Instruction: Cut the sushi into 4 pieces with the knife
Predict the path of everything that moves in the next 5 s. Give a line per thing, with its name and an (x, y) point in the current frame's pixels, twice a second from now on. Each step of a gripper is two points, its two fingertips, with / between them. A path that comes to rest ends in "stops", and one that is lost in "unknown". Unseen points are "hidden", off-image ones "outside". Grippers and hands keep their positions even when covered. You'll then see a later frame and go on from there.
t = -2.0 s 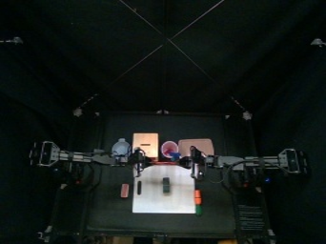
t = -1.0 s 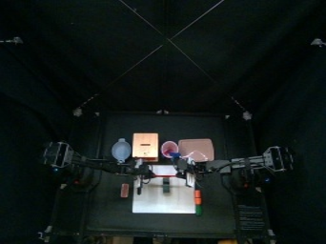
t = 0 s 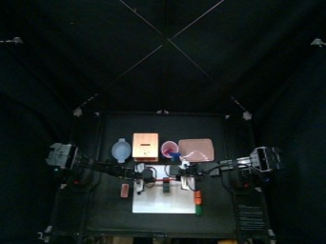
sushi piece with red filling: (166, 180) (166, 180) (166, 180) (166, 180) (166, 181) (166, 181) (166, 179) (166, 178) (165, 174) stops

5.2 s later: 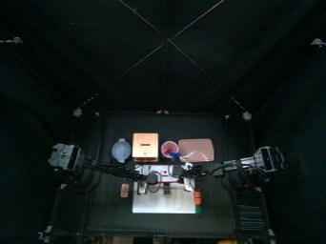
red knife: (168, 182) (168, 183) (169, 184) (169, 185) (169, 187) (169, 187) (170, 187) (169, 182) (169, 182) (169, 187) (170, 189)
sushi piece with green filling: (167, 185) (167, 186) (167, 186) (167, 187) (167, 189) (167, 188) (167, 185) (167, 179) (167, 176) stops
left gripper: (158, 183)/(158, 182) (159, 184)/(159, 183) (159, 186)/(159, 184) (159, 187)/(159, 186) (160, 189)/(160, 187) (160, 189)/(160, 188) (161, 188)/(161, 187) (161, 183)/(161, 182) (160, 183)/(160, 181) (160, 188)/(160, 187) (161, 192)/(161, 190)

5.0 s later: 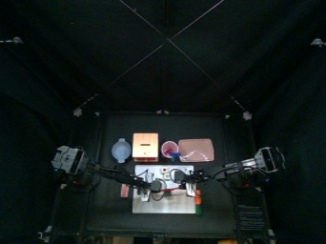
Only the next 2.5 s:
dark green sushi piece: (168, 191) (168, 191) (168, 192) (168, 191) (167, 188) (167, 183)

